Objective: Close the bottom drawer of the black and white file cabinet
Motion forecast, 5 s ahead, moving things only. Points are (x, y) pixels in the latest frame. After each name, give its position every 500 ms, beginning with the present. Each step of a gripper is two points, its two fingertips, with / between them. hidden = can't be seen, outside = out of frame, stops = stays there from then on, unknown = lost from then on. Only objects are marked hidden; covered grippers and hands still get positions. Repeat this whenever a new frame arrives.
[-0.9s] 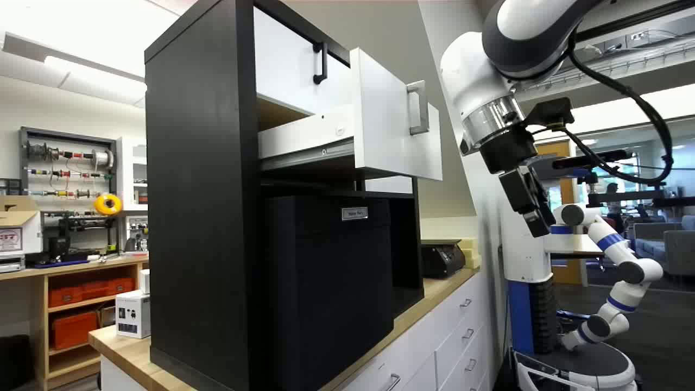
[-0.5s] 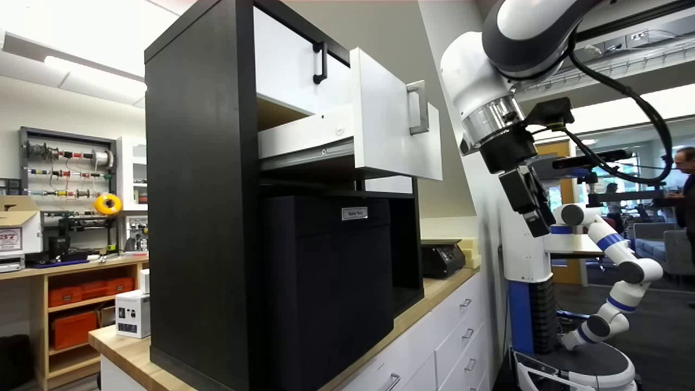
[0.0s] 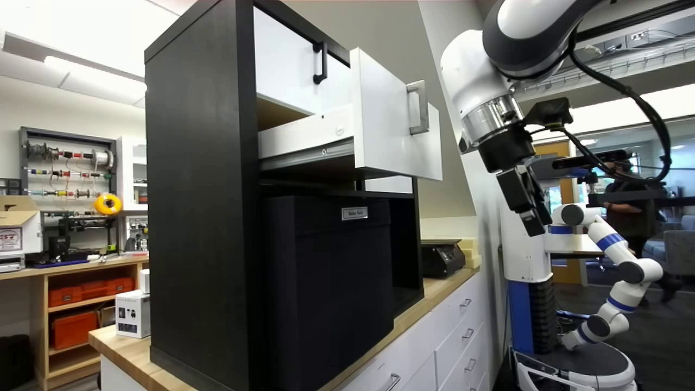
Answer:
gripper: (545, 225)/(537, 235) (529, 218)/(519, 226) (534, 199)/(523, 204) (530, 174)/(517, 180) (506, 154)/(489, 156) (484, 136)/(465, 134) (471, 126)/(450, 119) (452, 125)/(430, 116) (436, 126)/(418, 120) (425, 124)/(418, 121) (423, 123)/(419, 122)

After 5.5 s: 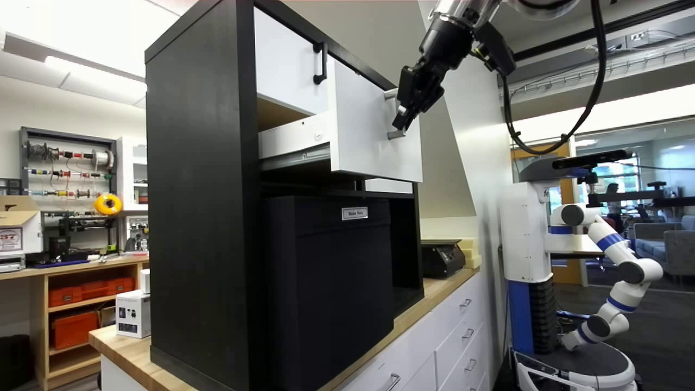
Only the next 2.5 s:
white drawer with silver handle: (346, 131) (329, 136) (312, 141) (306, 142) stops
gripper: (401, 128)/(398, 127) (370, 135)/(367, 134) (343, 142)/(340, 141) (328, 147)/(324, 146) (339, 155)/(329, 154) (378, 156)/(359, 154)

